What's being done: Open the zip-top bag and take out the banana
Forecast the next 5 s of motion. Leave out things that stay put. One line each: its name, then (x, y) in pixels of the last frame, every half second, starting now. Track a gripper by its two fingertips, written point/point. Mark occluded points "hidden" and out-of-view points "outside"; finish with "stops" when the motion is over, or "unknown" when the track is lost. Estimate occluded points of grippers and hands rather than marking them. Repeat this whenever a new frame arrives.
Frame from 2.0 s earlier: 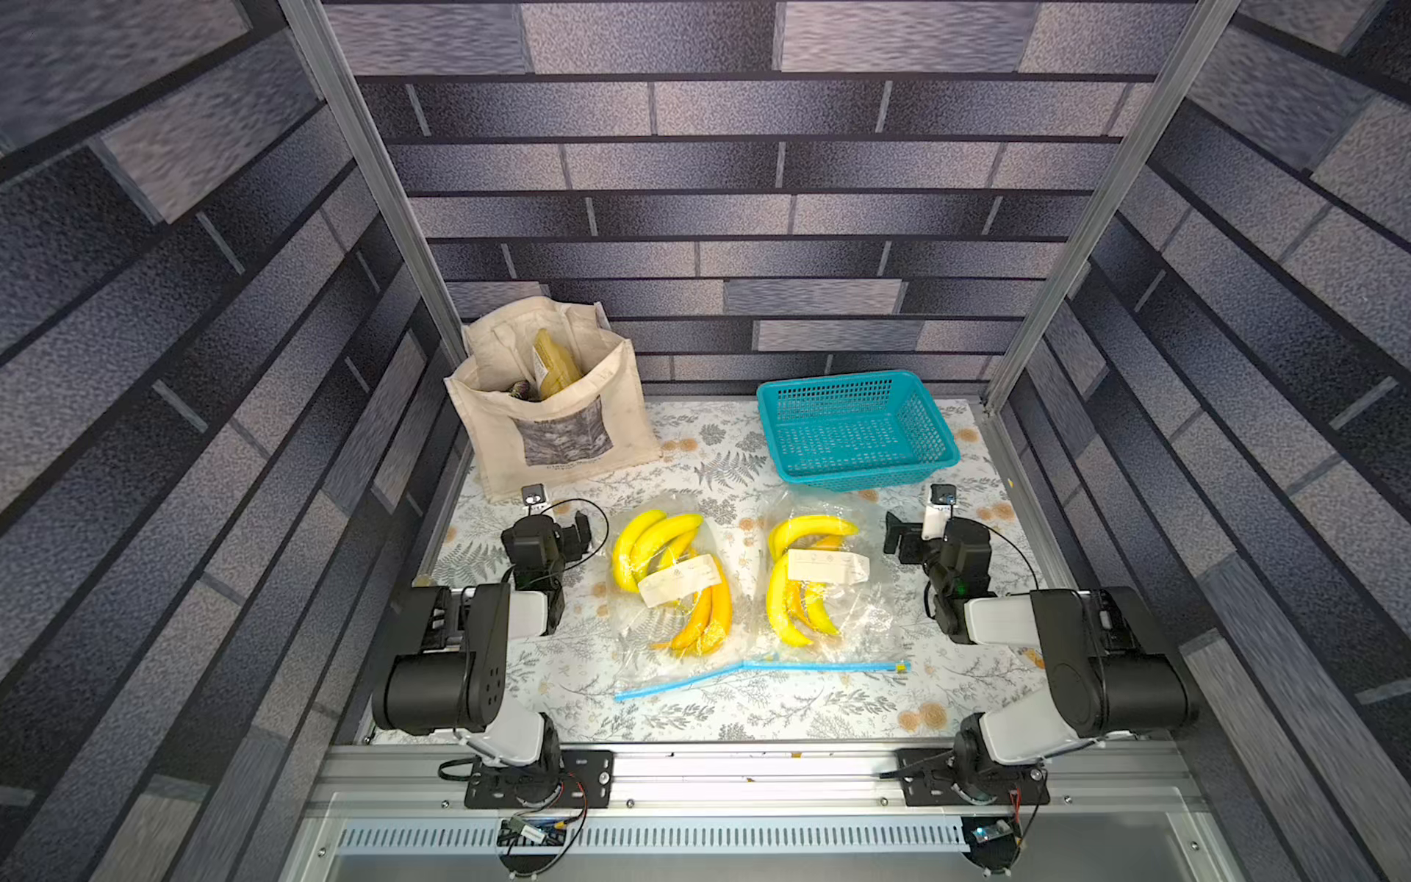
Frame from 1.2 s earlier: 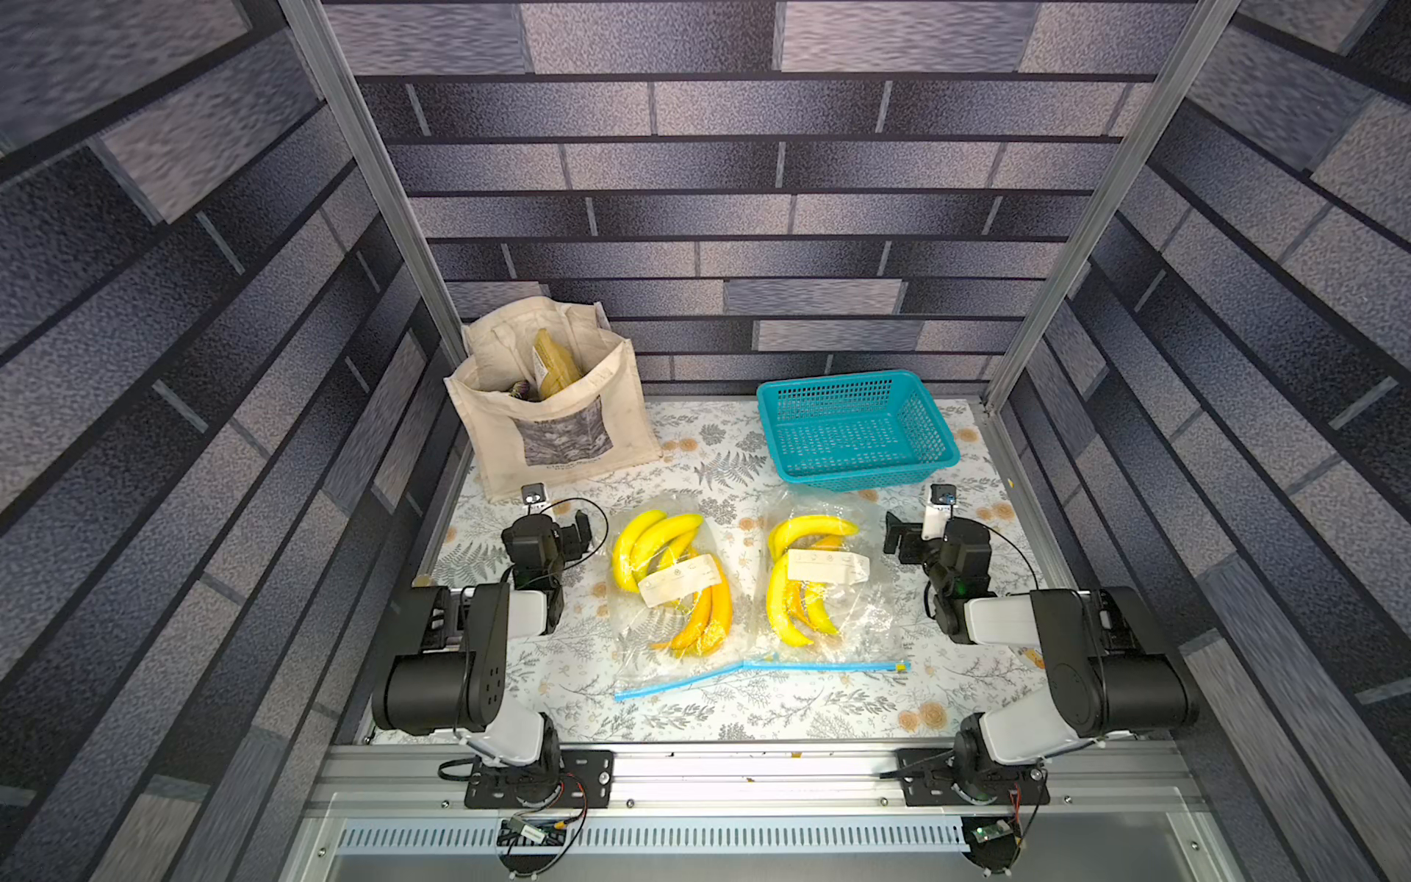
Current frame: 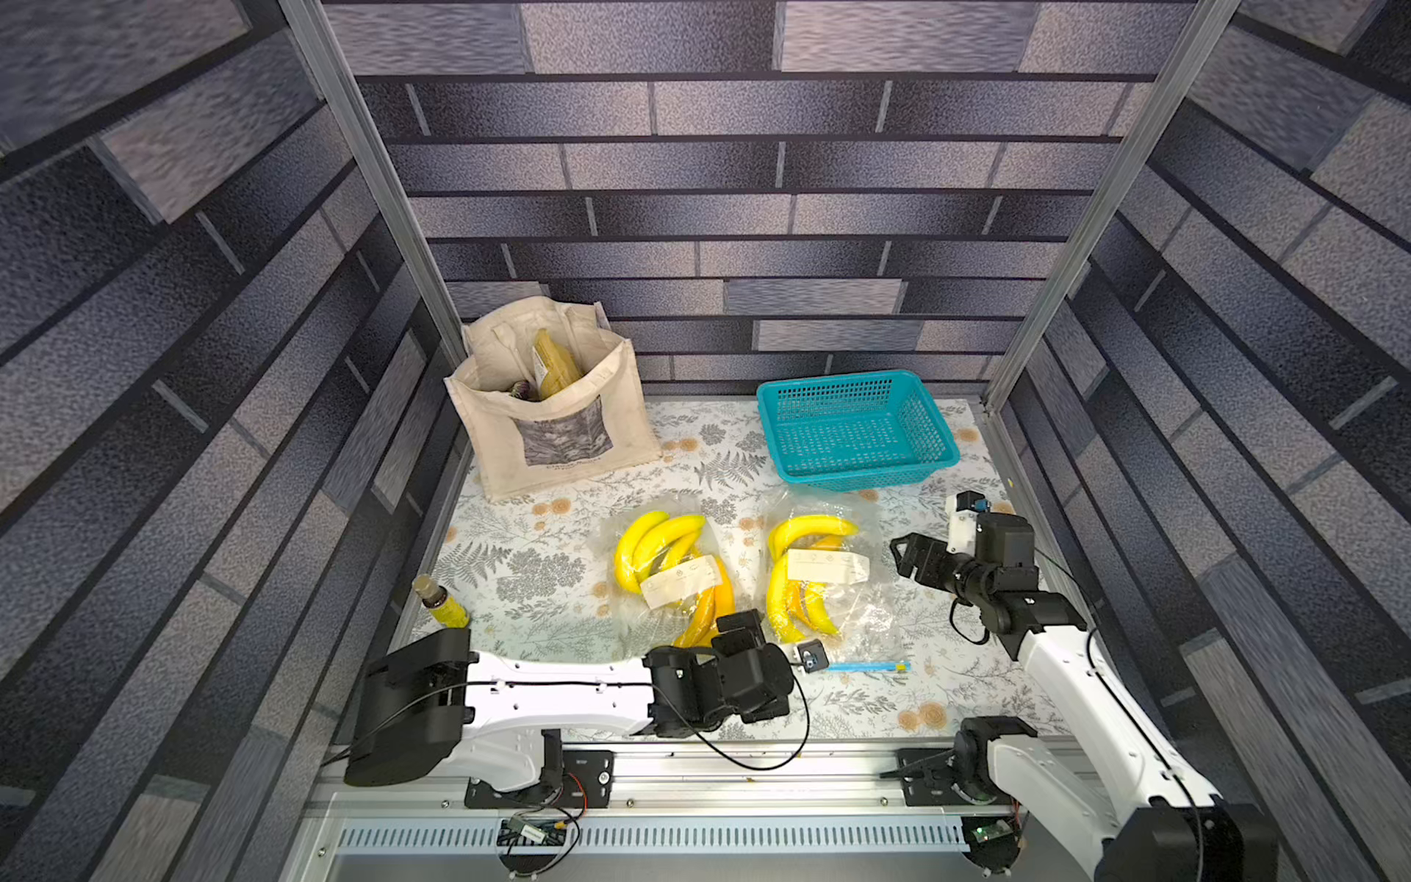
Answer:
yellow banana: (780, 602) (780, 602) (780, 602) (765, 571) stops
robot's left gripper: (760, 615)/(780, 677) (781, 629)/(792, 680) (775, 634)/(781, 660) (765, 600)/(768, 605) (762, 584)/(765, 589) (762, 579)/(767, 585) (763, 578)/(770, 587) (799, 608)/(819, 653) (827, 632)/(836, 675) (840, 628)/(846, 655) (839, 624)/(842, 633)
robot's right gripper: (893, 543)/(935, 556) (884, 550)/(922, 562) (883, 550)/(921, 563) (876, 564)/(909, 580) (864, 602)/(884, 620) (851, 636)/(866, 651) (854, 635)/(854, 636) (855, 626)/(856, 626) stops

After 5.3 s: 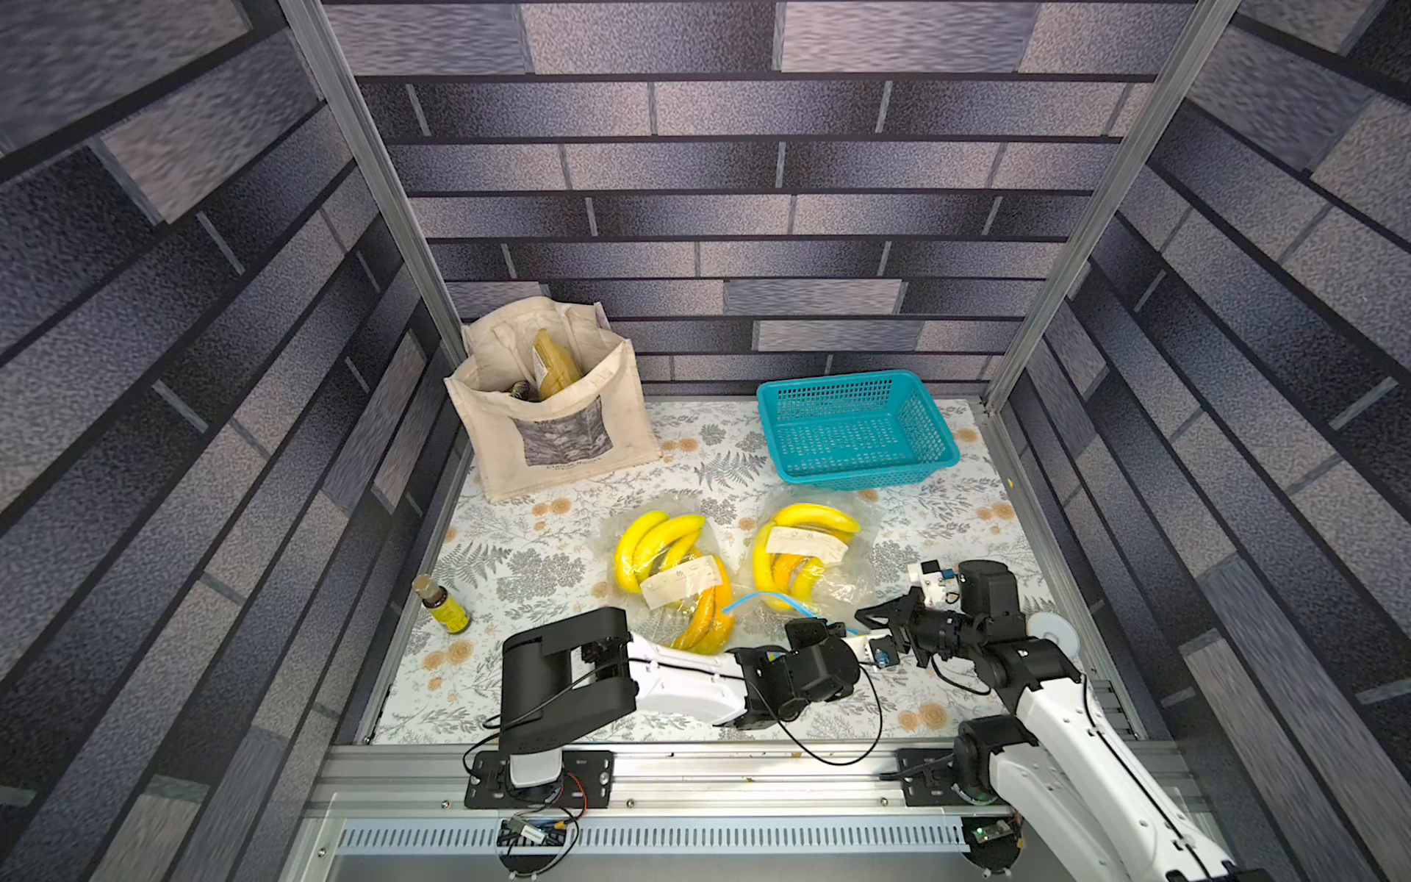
robot's left gripper: (840, 622)/(840, 624) (826, 588)/(827, 589) (796, 567)/(796, 568) (794, 555)/(795, 557) (793, 554)/(795, 556) (792, 552)/(793, 554) (784, 537)/(798, 557) (795, 530)/(808, 550) (801, 538)/(810, 553) stops
robot's right gripper: (856, 615)/(856, 616) (866, 568)/(892, 586) (847, 561)/(872, 544) (819, 559)/(832, 537) (810, 552)/(817, 537) (809, 546)/(810, 543) stops

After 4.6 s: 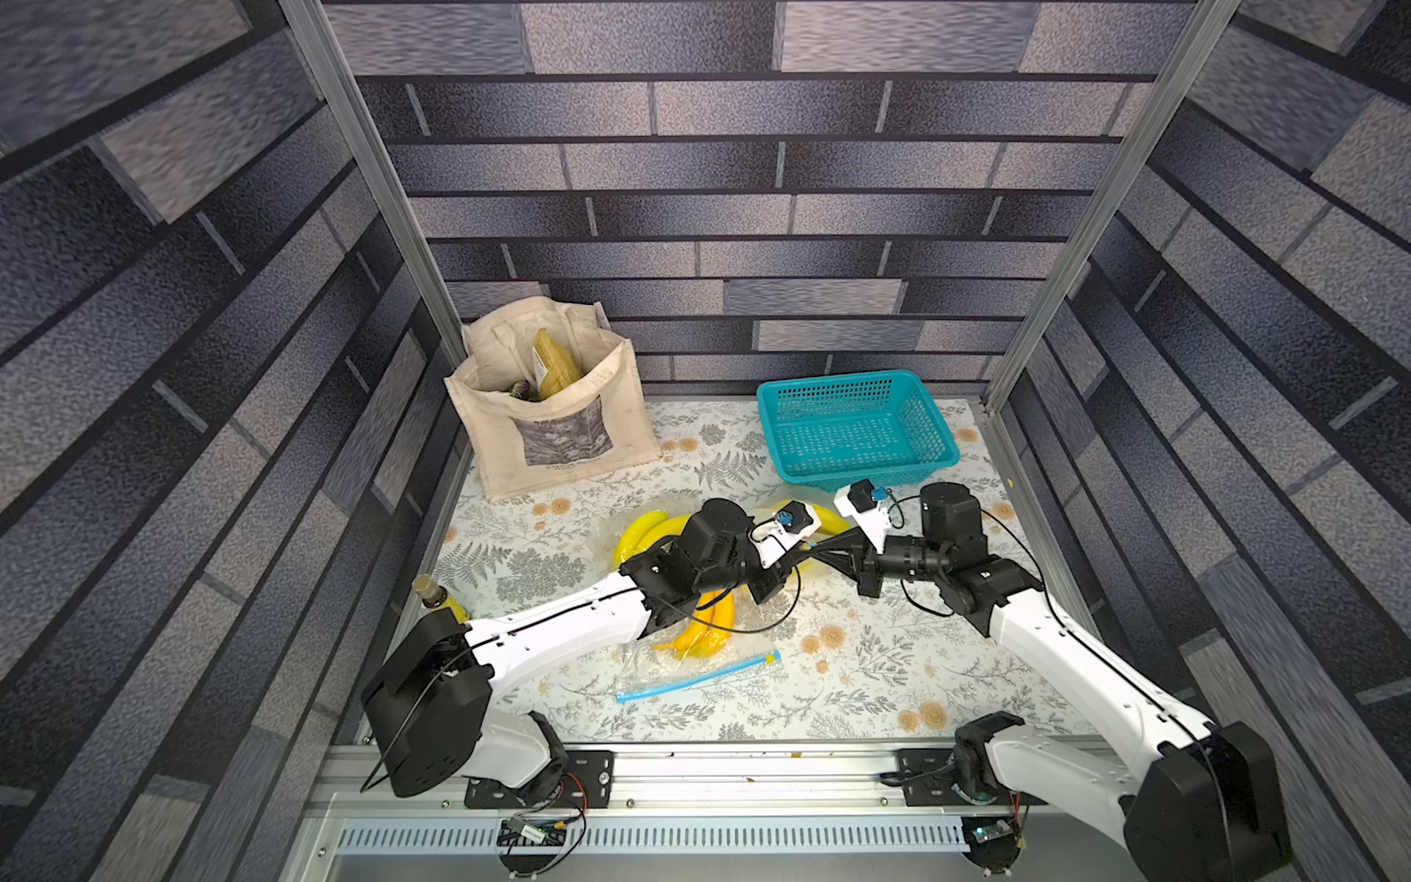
robot's left gripper: (804, 544)/(809, 552) (805, 545)/(808, 551) (806, 544)/(808, 549) (806, 540)/(808, 545) (788, 548)/(791, 552) (751, 569)/(754, 573) (724, 588)/(728, 592) (709, 587)/(726, 604) (737, 538)/(761, 561) (751, 549)/(772, 572) (749, 546)/(770, 567)
robot's right gripper: (809, 552)/(809, 552) (809, 551)/(809, 551) (810, 550)/(811, 550) (813, 546)/(813, 546) (817, 544)/(818, 543) (834, 525)/(835, 525) (850, 518)/(851, 518) (856, 517)/(856, 517) (849, 532)/(849, 531) stops

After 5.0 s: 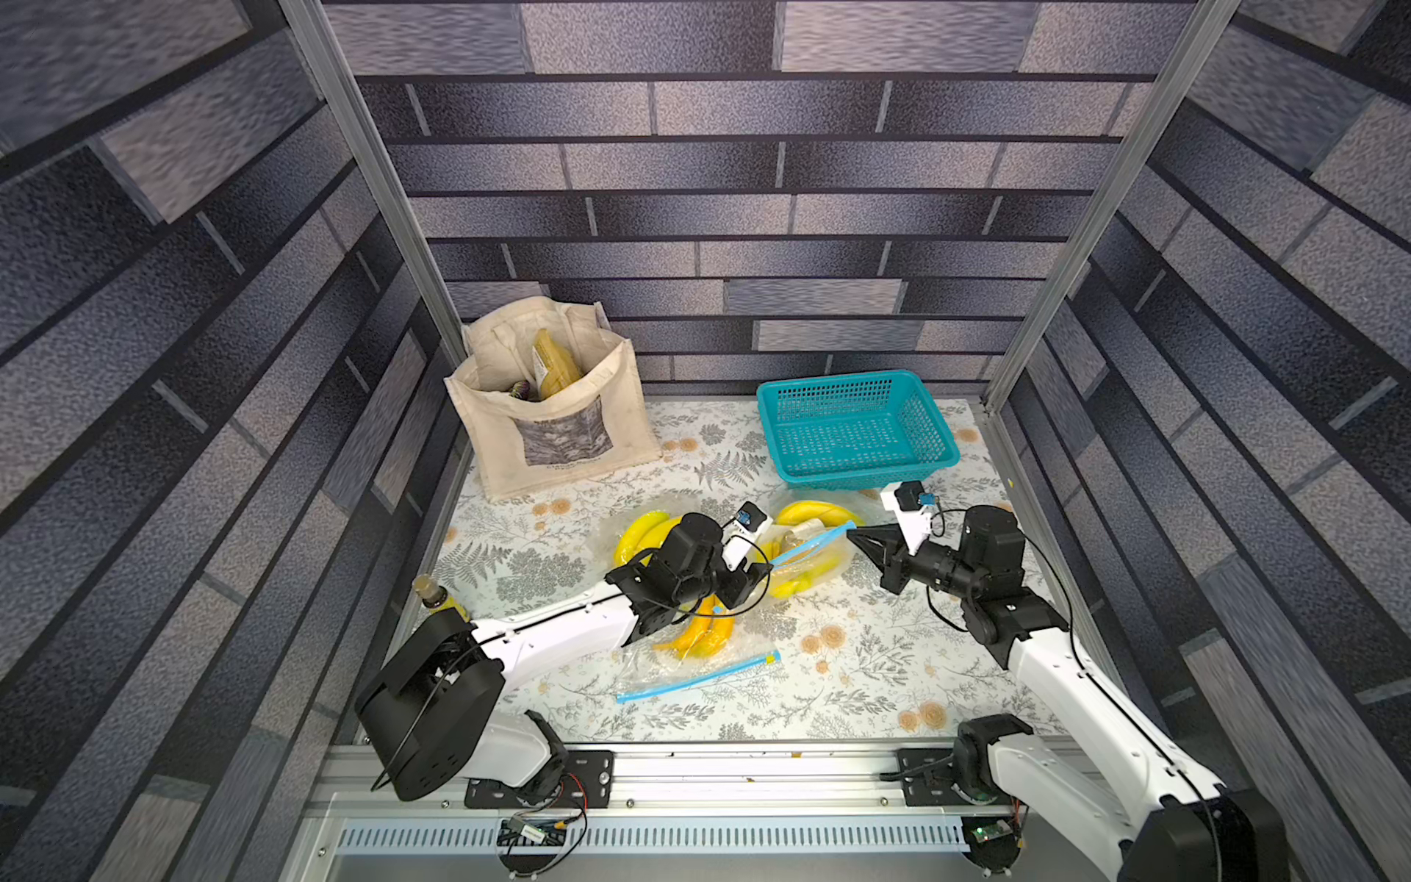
robot's left gripper: (749, 546)/(770, 567) (746, 540)/(768, 560) (749, 540)/(770, 560) (750, 552)/(767, 570) (761, 575)/(765, 579) (776, 583)/(777, 583) (782, 577)/(783, 578) (784, 575)/(784, 575) (782, 561)/(782, 562) (784, 556)/(785, 556) (780, 570)/(781, 570)
robot's right gripper: (848, 532)/(849, 532) (848, 533)/(848, 532) (848, 533)/(848, 532) (849, 532)/(849, 531) (859, 536)/(860, 534) (883, 541)/(907, 535) (821, 585)/(834, 575) (811, 581)/(823, 573) (813, 582)/(822, 577) (803, 591)/(820, 580) (793, 602)/(815, 584)

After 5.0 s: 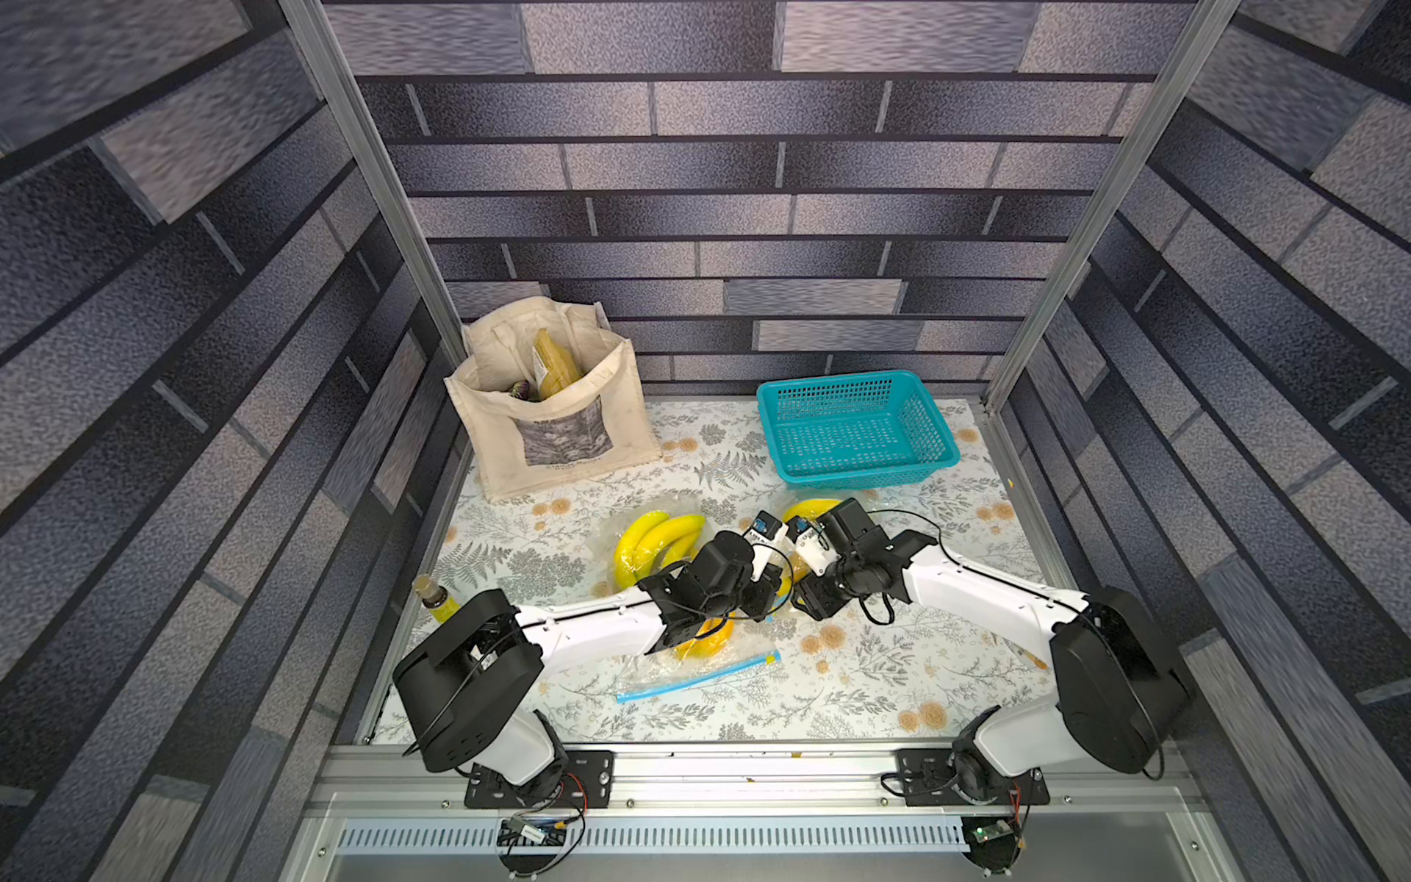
robot's left gripper: (780, 572)/(781, 572) (785, 582)/(785, 583) (786, 580)/(786, 581) (783, 576)/(784, 577) (777, 581)/(778, 581) (772, 586)/(773, 586) (768, 587)/(769, 588) (768, 588)/(770, 589) (765, 592)/(768, 594) (744, 572)/(750, 576) (749, 561)/(754, 564)
robot's right gripper: (793, 603)/(815, 585) (789, 585)/(811, 569) (793, 595)/(814, 580) (796, 609)/(815, 592) (795, 619)/(813, 602) (795, 628)/(811, 613) (792, 624)/(803, 614) (779, 606)/(790, 597) (770, 598)/(782, 595) (770, 611)/(781, 609) (770, 615)/(779, 613)

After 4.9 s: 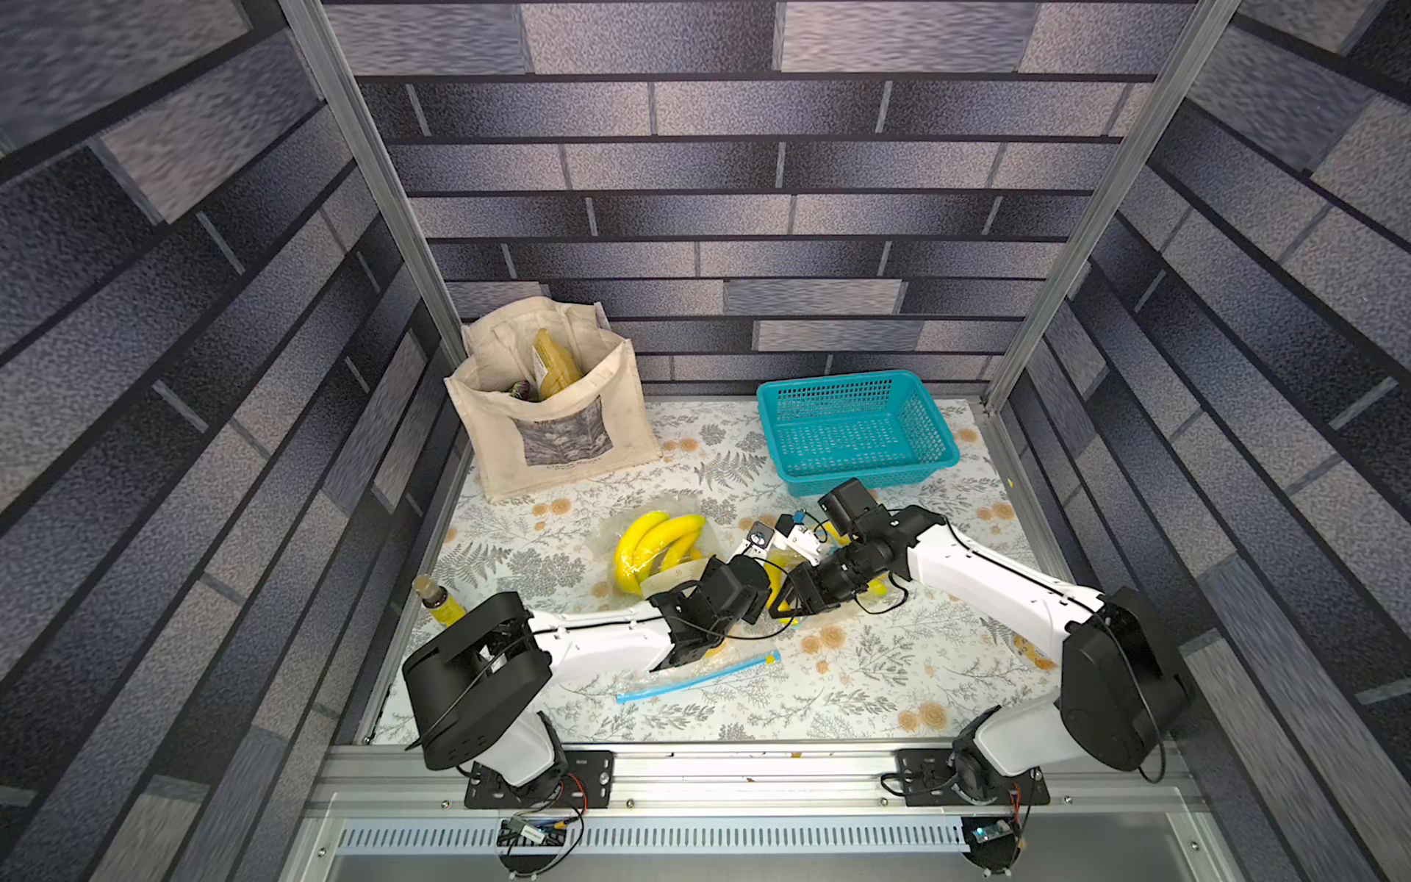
yellow banana: (778, 580) (783, 575) (787, 570) (794, 578) (810, 455) stops
robot's left gripper: (749, 561)/(755, 564) (753, 562)/(758, 565) (752, 566)/(758, 569) (746, 551)/(751, 553) (757, 559)/(760, 561) (764, 560)/(768, 562) (770, 566)/(771, 567) (768, 569)/(769, 570) (773, 563)/(774, 563) (757, 557)/(782, 576) (769, 567)/(796, 586)
robot's right gripper: (772, 615)/(781, 613) (773, 604)/(783, 604) (774, 577)/(783, 580) (790, 616)/(797, 615) (799, 503)/(804, 499) (793, 447)/(803, 450) (833, 443)/(858, 445) (827, 587)/(854, 577) (833, 597)/(858, 584) (841, 589)/(842, 589) (829, 594)/(830, 593)

